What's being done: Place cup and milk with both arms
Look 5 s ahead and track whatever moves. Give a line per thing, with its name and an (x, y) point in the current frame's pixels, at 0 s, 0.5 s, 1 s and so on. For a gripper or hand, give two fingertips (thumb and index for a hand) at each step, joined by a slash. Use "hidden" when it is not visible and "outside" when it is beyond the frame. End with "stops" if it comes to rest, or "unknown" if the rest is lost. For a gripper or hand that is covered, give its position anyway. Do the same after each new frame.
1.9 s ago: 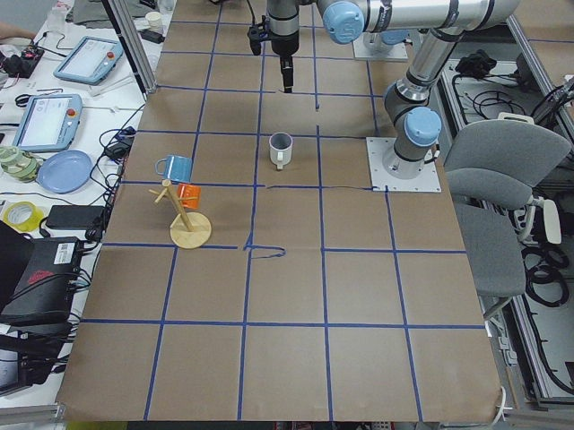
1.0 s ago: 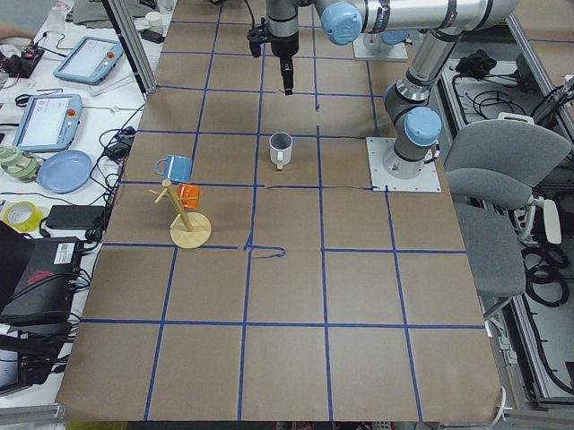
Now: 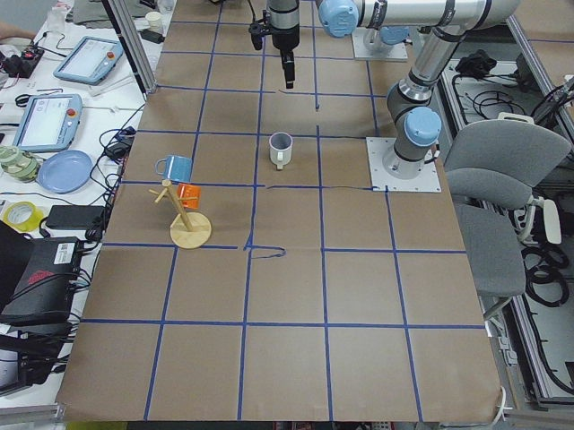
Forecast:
white mug: (281, 150) (281, 150) (281, 150) (281, 150) (281, 150) (279, 150) (278, 151) (275, 150) (265, 135) (258, 120) (265, 106)
left gripper: (290, 89)/(290, 83) (286, 101)/(287, 95) (282, 115)/(284, 108) (282, 149)/(284, 142) (286, 154)/(288, 147) (284, 154)/(287, 149) (282, 155)/(285, 150) (279, 153)/(282, 148) (269, 137)/(272, 133) (262, 121)/(265, 118) (269, 106)/(271, 103)
human hand: (30, 38)/(36, 36) (30, 38)/(36, 36) (30, 38)/(36, 36) (30, 38)/(36, 36) (40, 18)/(45, 14) outside outside outside outside outside outside

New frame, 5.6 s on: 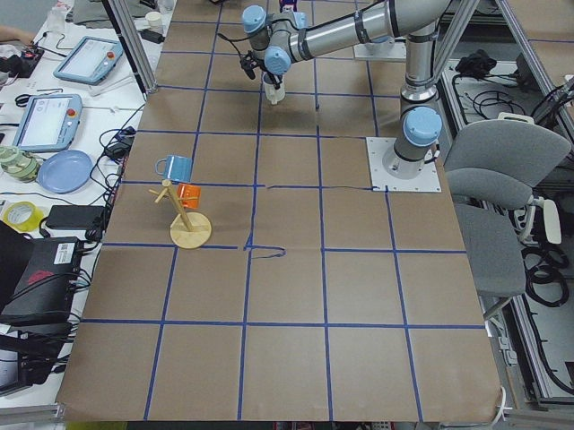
blue and white milk carton: (288, 18) (289, 17) (290, 16) hidden hidden hidden hidden hidden (277, 55) (276, 59) (275, 61)
left gripper: (276, 88)/(278, 84) (277, 90)/(279, 85) (277, 91)/(279, 86) (268, 89)/(270, 83) (259, 87)/(261, 81) (250, 85)/(252, 79) (253, 84)/(255, 79) (256, 84)/(257, 78) stops
right gripper: (288, 8)/(288, 3) (289, 9)/(289, 3) (291, 9)/(291, 4) outside outside outside outside outside (278, 43)/(278, 38) (277, 46)/(277, 40) (276, 48)/(276, 42)

